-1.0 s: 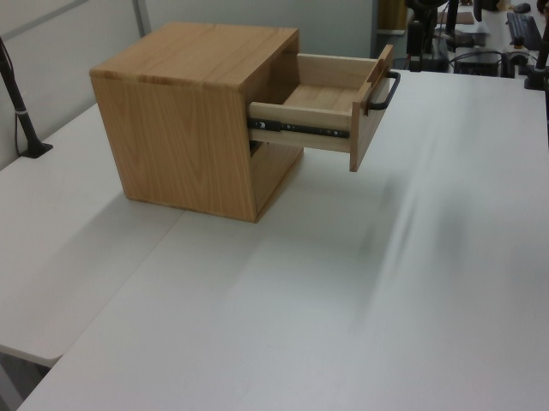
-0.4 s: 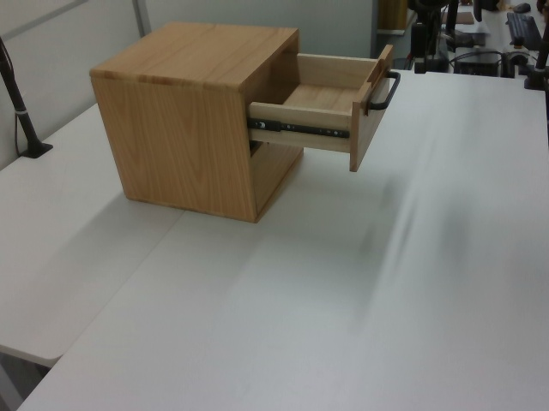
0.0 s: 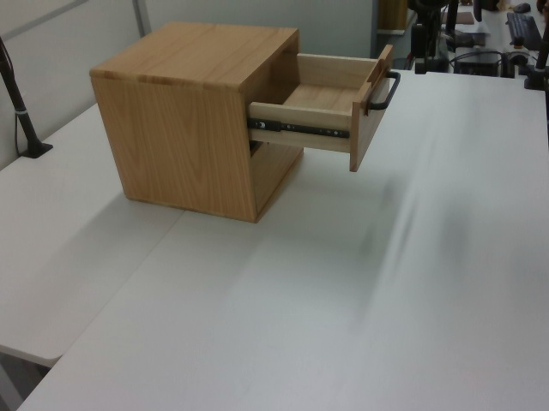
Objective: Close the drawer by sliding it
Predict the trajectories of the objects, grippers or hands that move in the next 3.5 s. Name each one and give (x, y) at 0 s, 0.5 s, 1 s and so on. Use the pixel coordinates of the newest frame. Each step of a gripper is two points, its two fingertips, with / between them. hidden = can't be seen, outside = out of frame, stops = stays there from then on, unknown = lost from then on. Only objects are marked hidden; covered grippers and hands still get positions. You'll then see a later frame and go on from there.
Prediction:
wooden drawer with black handle: (330, 105) (330, 105) (330, 105) (307, 103) (261, 99) (236, 96) stops
gripper: (429, 57)/(420, 74) (425, 70)/(425, 72) (418, 95)/(418, 95) (377, 99)/(377, 99) (327, 97)/(327, 97) (293, 93)/(293, 93) (295, 93)/(294, 93) (373, 78)/(365, 85)

